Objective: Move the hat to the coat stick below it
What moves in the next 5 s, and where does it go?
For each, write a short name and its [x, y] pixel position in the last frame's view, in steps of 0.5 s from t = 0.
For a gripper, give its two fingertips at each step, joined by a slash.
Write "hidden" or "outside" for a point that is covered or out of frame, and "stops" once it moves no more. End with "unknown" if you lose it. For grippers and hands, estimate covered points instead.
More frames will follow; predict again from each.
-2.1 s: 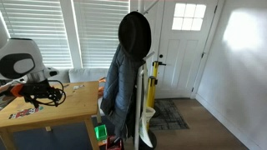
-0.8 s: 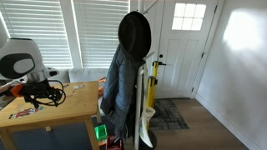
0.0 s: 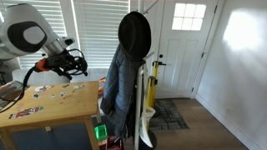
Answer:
black hat: [135, 36] [135, 36] [135, 36] [135, 36] [135, 36] [135, 36] [135, 36] [135, 36] [133, 34] [128, 28] [124, 21]
gripper: [87, 75]/[73, 79] [96, 54]/[84, 59] [98, 52]/[86, 57] [109, 44]/[96, 49] [117, 37]/[106, 43] [121, 33]/[111, 38] [123, 33]/[117, 36] [122, 34]/[120, 35] [122, 34]/[121, 34] [119, 17]/[118, 18] [114, 8]/[113, 8]

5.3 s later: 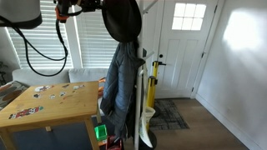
black hat: [121, 17] [110, 24] [108, 38] [123, 53] [138, 65] [142, 74] [141, 78] [141, 83] stops
gripper: [107, 7]/[107, 8] [98, 7]/[98, 8] [101, 19]/[101, 21] [119, 35]/[118, 37] [136, 53]/[136, 54] [139, 66]/[138, 66] [139, 72]/[138, 72] [138, 78]/[138, 78] [137, 79]/[137, 79] [137, 79]/[137, 79] [136, 81]/[134, 82]

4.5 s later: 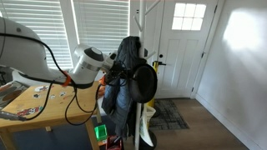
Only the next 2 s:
gripper: [137, 79]/[137, 79] [136, 81]/[134, 82] [134, 75]/[127, 79] [109, 70]/[96, 76] [76, 72]/[60, 77]

